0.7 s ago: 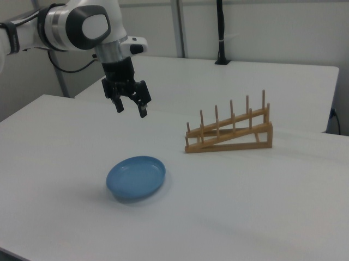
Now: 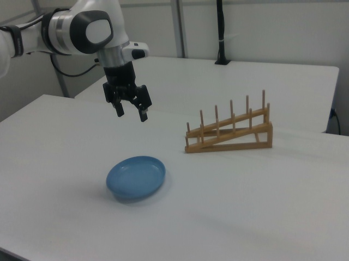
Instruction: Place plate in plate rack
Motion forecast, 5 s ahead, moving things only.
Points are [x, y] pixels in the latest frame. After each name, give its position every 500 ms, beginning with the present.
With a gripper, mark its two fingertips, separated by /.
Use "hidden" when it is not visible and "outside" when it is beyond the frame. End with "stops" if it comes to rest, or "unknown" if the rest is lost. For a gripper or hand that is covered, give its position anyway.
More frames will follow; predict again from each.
blue plate: [136, 177] [136, 177] [136, 177] [136, 177] [136, 177] [135, 177] [136, 176] [145, 166] [168, 132] [191, 98] [202, 87]
gripper: [145, 120]/[124, 116] [146, 125]/[124, 121] [169, 149]/[146, 145] [174, 166]/[158, 164] [174, 179]/[159, 177] [165, 180]/[161, 179] [164, 179]/[163, 178] [172, 159]/[171, 159] [192, 118]/[190, 118] [207, 76]/[206, 76] [229, 62]/[228, 63]

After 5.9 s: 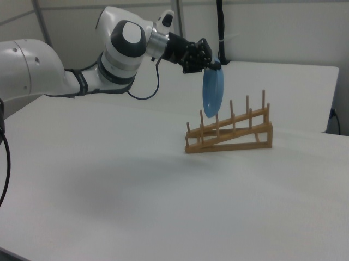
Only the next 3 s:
blue plate: [213, 87] [213, 99] [212, 105] [212, 110] [211, 114] stops
gripper: [220, 67]/[220, 68] [221, 79]/[220, 80] [219, 89]/[218, 90] [217, 96]/[217, 97] [219, 88]/[210, 96] [184, 84]/[172, 84] [139, 122]/[126, 117]

